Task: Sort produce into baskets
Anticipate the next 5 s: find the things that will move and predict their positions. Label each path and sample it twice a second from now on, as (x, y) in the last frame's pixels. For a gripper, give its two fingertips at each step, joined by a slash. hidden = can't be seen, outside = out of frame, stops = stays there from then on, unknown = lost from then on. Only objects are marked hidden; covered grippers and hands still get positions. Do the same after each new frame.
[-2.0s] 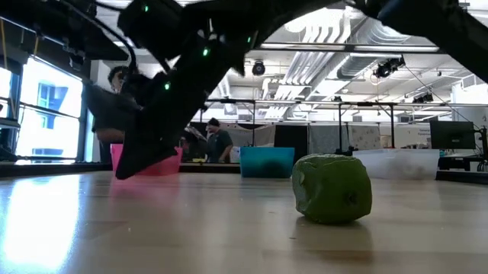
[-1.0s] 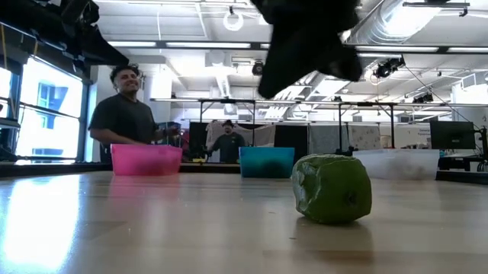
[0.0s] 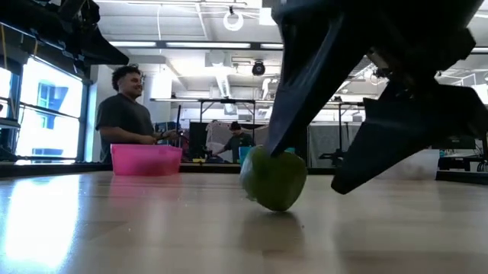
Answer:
green round fruit: (274, 178) (263, 180) (251, 181) (228, 175) (176, 142) (149, 116) (158, 102) (152, 123) (149, 142) (152, 146) (152, 158)
robot's right gripper: (279, 161)/(338, 193) (238, 156)/(288, 177) (242, 169)/(276, 176) (231, 172)/(255, 180) (161, 128)/(187, 144) (145, 106)/(161, 117) (157, 86)/(168, 95) (144, 108)/(155, 113) (146, 134)/(157, 138) (143, 135)/(161, 143) (161, 136)/(162, 137)

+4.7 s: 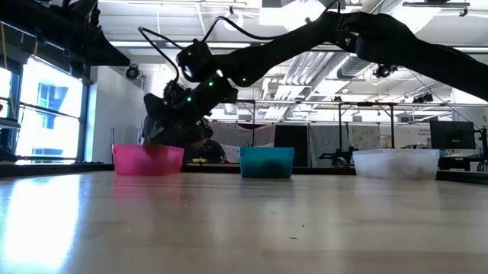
green round fruit: (152, 147) (152, 166) stops
robot's left gripper: (130, 64)/(130, 64) (129, 67)/(129, 67) (129, 66)/(129, 66) (142, 57)/(142, 57) (172, 49)/(172, 49) (172, 66)/(172, 66) (159, 84)/(159, 84) (148, 92)/(148, 92) (144, 107)/(144, 107) (141, 116)/(141, 116) (142, 116)/(142, 116)
robot's right gripper: (152, 137)/(164, 140) (164, 136)/(164, 136) (149, 139)/(149, 139) (202, 107)/(202, 107) (302, 111)/(302, 111) (350, 116)/(350, 116) (367, 112)/(367, 112) (368, 98)/(368, 98) stops

